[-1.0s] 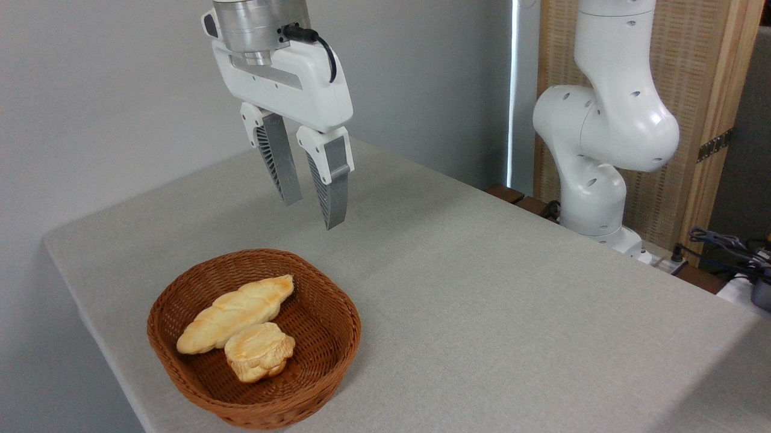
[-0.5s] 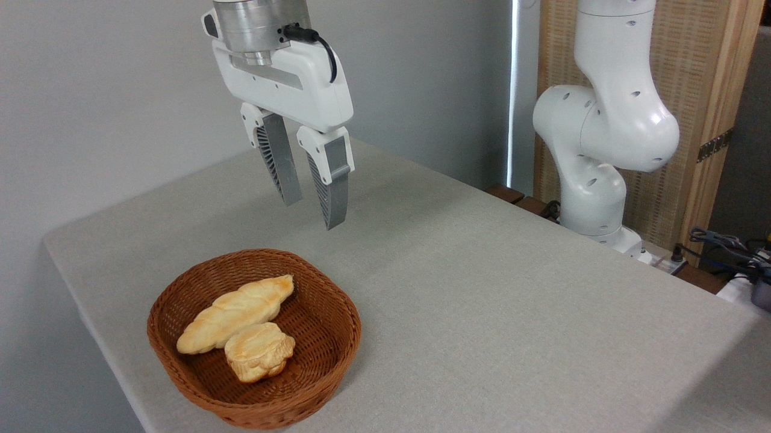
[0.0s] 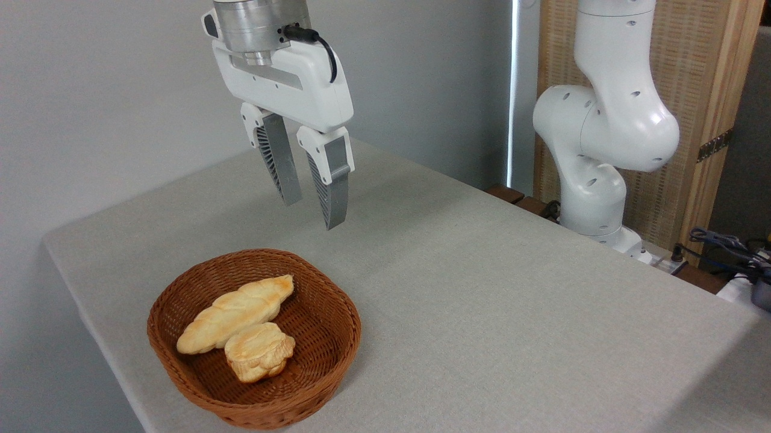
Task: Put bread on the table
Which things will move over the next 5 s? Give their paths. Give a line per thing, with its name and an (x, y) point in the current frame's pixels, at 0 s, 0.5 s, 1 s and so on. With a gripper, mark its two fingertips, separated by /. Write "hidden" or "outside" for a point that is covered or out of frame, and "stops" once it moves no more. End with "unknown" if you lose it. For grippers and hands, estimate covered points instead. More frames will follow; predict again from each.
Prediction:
robot gripper: (294, 202)/(335, 226) (294, 202)/(335, 226) (265, 206)/(309, 231) (224, 215)/(279, 239) (241, 233)/(288, 259) (248, 247)/(290, 276) (243, 257)/(280, 287) (253, 268)/(287, 298) (247, 285)/(276, 314) (233, 294)/(259, 326) (232, 297)/(255, 327)

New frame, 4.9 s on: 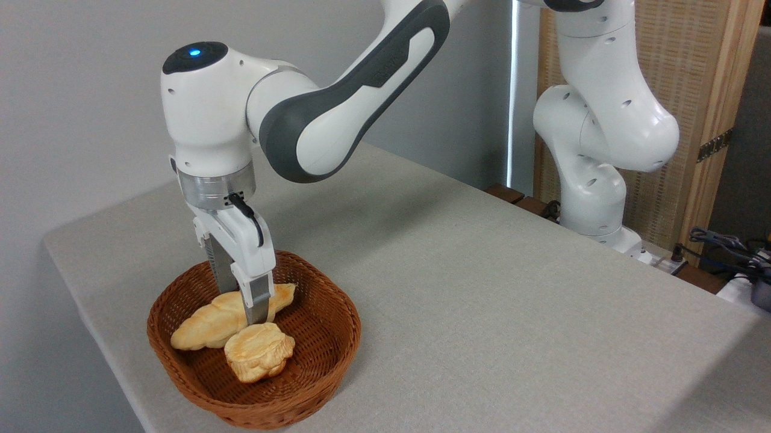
long braided bread: (231, 318) (230, 315) (234, 295) (237, 275) (277, 244) (347, 220) (364, 220) (386, 238) (394, 246) stops
robot gripper: (231, 296)/(257, 328) (234, 300)/(251, 320) (237, 278)/(255, 297) (240, 256)/(259, 274) (277, 223)/(300, 239) (343, 201)/(365, 215) (359, 203)/(383, 218) (352, 196)/(386, 217) (331, 192)/(369, 214) (301, 188)/(340, 211) (279, 186)/(319, 209)

